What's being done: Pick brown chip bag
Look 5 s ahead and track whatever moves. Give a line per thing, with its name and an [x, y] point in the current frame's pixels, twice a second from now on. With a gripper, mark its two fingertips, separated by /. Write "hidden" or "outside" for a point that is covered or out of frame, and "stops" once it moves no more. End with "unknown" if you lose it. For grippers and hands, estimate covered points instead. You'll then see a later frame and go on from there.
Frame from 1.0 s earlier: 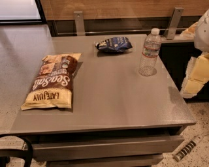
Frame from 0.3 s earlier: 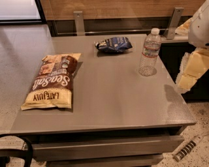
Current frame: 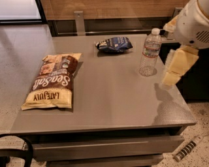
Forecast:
robot gripper with yellow fingers: [165, 88]/[164, 28] [127, 84]/[133, 29] [88, 84]/[100, 35] [83, 85]/[95, 36] [66, 88]/[78, 39] [56, 91]/[68, 44] [45, 94]/[57, 50] [50, 98]/[63, 55] [55, 102]/[68, 61] [56, 100]/[66, 66] [58, 98]/[65, 72]

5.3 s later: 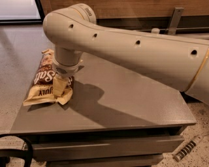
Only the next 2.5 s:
brown chip bag: [55, 77] [55, 77] [55, 77] [55, 76] [55, 67] [51, 49]
robot gripper with yellow fingers: [59, 97]/[64, 76] [59, 97]/[64, 76] [59, 96]/[64, 76] [59, 96]/[64, 76] [60, 83]/[65, 65] [58, 66]/[64, 47]

